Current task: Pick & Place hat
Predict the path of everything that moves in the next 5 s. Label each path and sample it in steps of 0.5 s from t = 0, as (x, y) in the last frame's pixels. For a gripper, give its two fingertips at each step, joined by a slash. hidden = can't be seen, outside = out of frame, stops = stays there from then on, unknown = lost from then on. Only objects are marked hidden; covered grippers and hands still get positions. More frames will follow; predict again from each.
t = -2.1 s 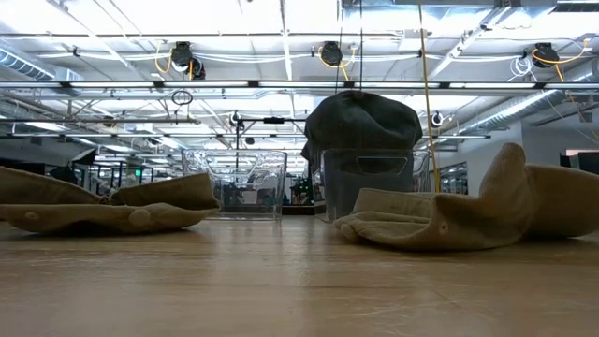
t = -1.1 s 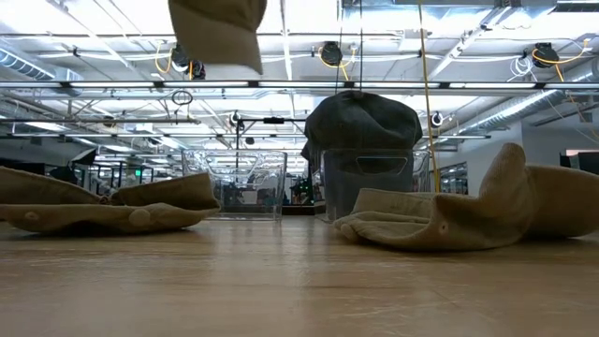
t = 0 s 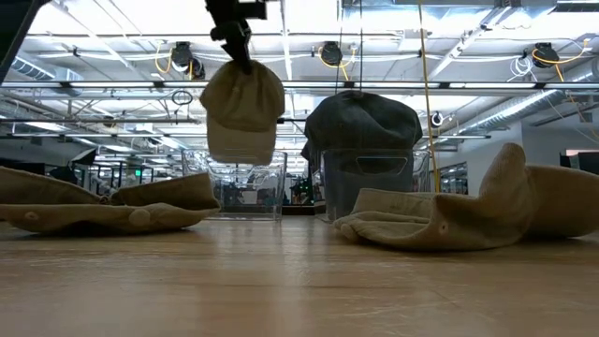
tan baseball cap: (242, 111) (254, 134) (251, 153) (248, 169) (247, 176) stops
robot's left gripper: (250, 73)/(250, 74) (262, 93)/(262, 93) (256, 113)/(255, 113) (252, 121)/(251, 122) (245, 88)/(245, 94) (228, 30)/(235, 24) outside outside outside outside outside
robot's right gripper: outside outside outside outside outside outside outside outside outside outside outside/(553, 93)

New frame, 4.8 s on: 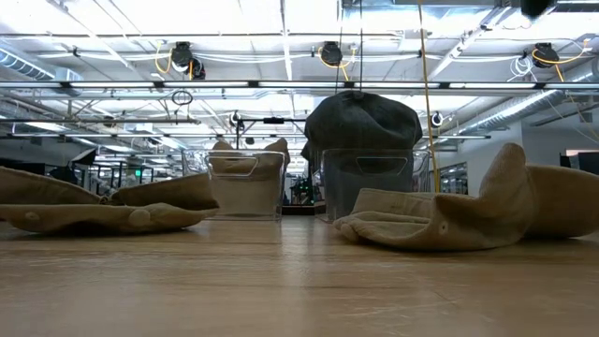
tan baseball cap: (475, 205) (477, 195) (479, 186) (440, 96) (377, 26) (321, 9) (299, 10) (293, 15) (284, 14) (242, 10) (227, 14)
robot's right gripper: outside/(534, 27) outside/(552, 167) (575, 219)/(562, 215) (522, 64)/(522, 64) outside outside outside outside outside outside outside

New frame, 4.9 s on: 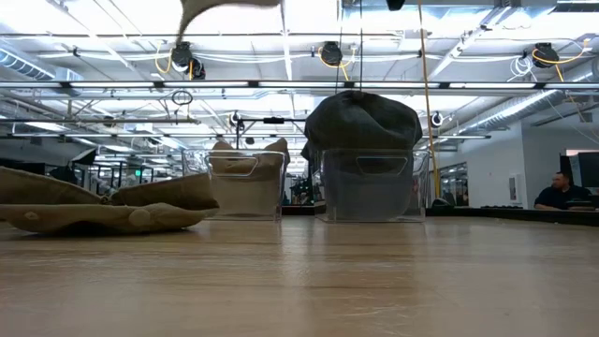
tan baseball cap: (223, 4) (241, 54) (246, 95) (246, 130) (245, 154) (244, 177) stops
robot's left gripper: outside (235, 5)/(235, 5) (248, 52)/(248, 52) (248, 85)/(248, 85) (245, 114)/(245, 114) (248, 102)/(250, 105) (248, 73)/(253, 70) (214, 64)/(219, 45) (178, 32)/outside outside (102, 69)/(88, 41)

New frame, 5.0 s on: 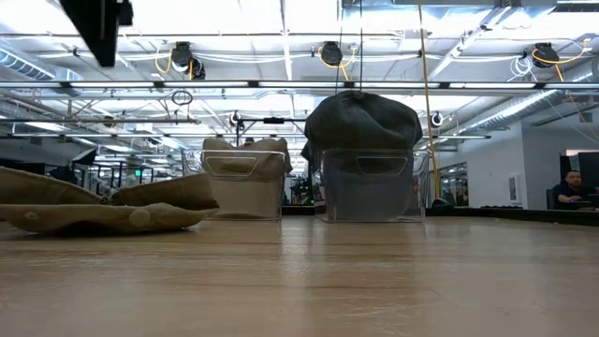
tan baseball cap: (103, 203) (103, 203) (103, 204) (104, 201) (128, 160) (163, 109) hidden hidden hidden hidden hidden
robot's left gripper: (102, 69)/(88, 41) (69, 167)/(33, 157) (85, 219)/(50, 222) (77, 246)/(66, 249) (118, 117)/(118, 117) outside outside outside outside outside outside

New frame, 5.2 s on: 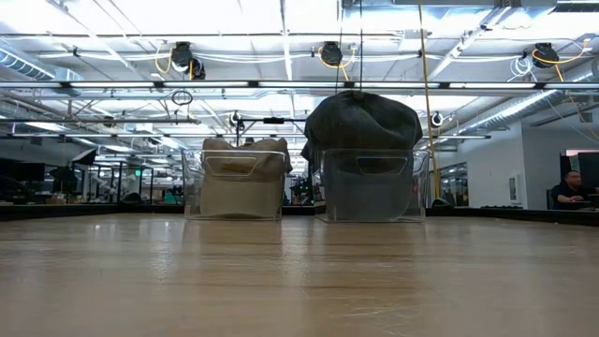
tan baseball cap: hidden hidden hidden hidden (295, 5) (271, 11) (248, 17) (243, 35) (243, 56) (246, 81) (248, 119)
robot's left gripper: outside outside outside outside outside outside outside outside (242, 5)/(242, 5) (251, 41)/(251, 41) (253, 73)/(253, 73)

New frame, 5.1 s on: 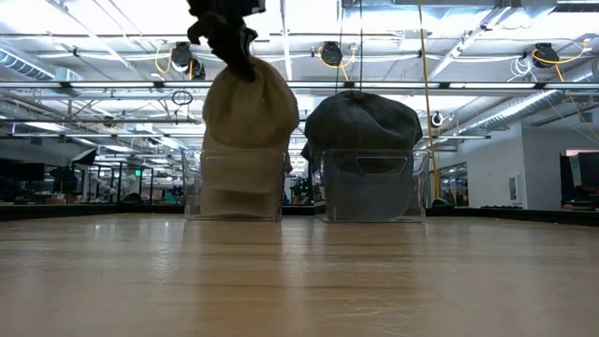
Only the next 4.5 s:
tan baseball cap: (248, 125) (243, 148) (242, 157) stops
robot's left gripper: (255, 80)/(254, 80) (259, 99)/(259, 99) (251, 119)/(250, 119) (241, 78)/(242, 80) outside outside outside outside outside (133, 14)/outside
robot's right gripper: outside outside outside outside outside outside outside outside outside/(443, 11) (456, 17)/(445, 33)

